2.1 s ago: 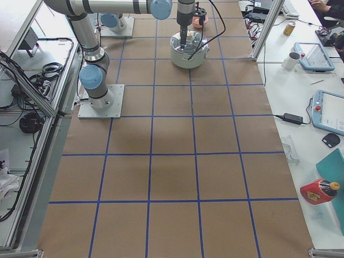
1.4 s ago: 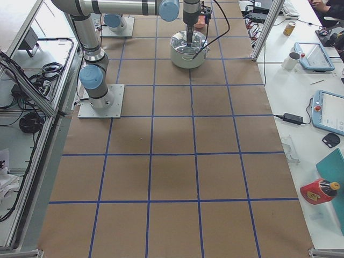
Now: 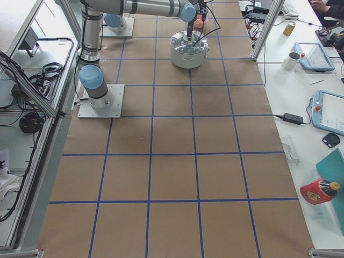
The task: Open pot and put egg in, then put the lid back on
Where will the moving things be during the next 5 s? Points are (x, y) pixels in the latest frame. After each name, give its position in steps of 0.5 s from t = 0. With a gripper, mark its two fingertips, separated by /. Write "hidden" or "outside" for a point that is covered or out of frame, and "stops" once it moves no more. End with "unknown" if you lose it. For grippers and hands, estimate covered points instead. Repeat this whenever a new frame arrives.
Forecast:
glass pot lid: (189, 41) (189, 41) (189, 41) (190, 41) (191, 41) (191, 42) (190, 44) (189, 46) (188, 47) stops
robot's left gripper: (195, 9)/(200, 16) (195, 13)/(201, 19) (195, 15)/(201, 21) (196, 17)/(202, 21) (196, 18)/(201, 23) (196, 19)/(201, 23) (196, 20)/(200, 24) (195, 21)/(200, 26) (194, 22)/(199, 26) stops
robot's right gripper: (191, 32)/(190, 41) (191, 33)/(190, 41) (190, 35)/(190, 40) (191, 34)/(191, 39) (193, 33)/(192, 38) (193, 35)/(192, 41) (192, 38)/(192, 43) (191, 38)/(191, 44) (192, 38)/(192, 44) (189, 41)/(189, 47) (188, 41)/(188, 47)

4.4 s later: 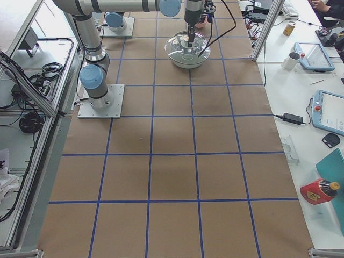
robot's left gripper: (194, 23)/(198, 27) (194, 23)/(198, 27) (194, 24)/(196, 27) (194, 20)/(197, 23) (197, 13)/(200, 15) (195, 18)/(197, 21) (188, 34)/(190, 36) (185, 43)/(187, 46) (185, 47)/(188, 51) stops

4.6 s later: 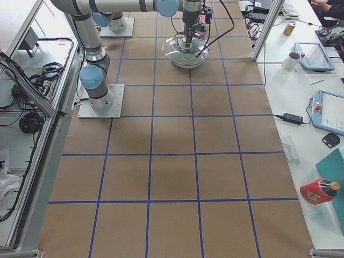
glass pot lid: (185, 48) (185, 48) (185, 48) (185, 48) (185, 48) (186, 47) (187, 46) (190, 43) (192, 40) stops
robot's left gripper: (186, 50)/(188, 53) (186, 50)/(188, 53) (185, 51)/(187, 54) (185, 50)/(188, 54) (189, 41)/(193, 47) (192, 28)/(195, 34) (194, 8)/(196, 15) outside/(192, 5) outside/(189, 4) stops
robot's right gripper: (187, 41)/(188, 47) (187, 41)/(188, 47) (187, 41)/(188, 47) (188, 41)/(188, 47) (188, 41)/(188, 47) (187, 40)/(188, 46) (189, 38)/(189, 44) (192, 34)/(192, 39) stops

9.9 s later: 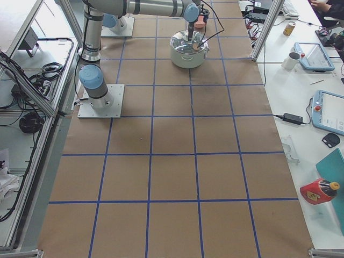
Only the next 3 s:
robot's right gripper: (190, 33)/(190, 41) (194, 30)/(192, 39) (194, 32)/(192, 42) (184, 38)/(182, 49) (180, 40)/(179, 51) (183, 37)/(182, 48) (183, 36)/(182, 47)

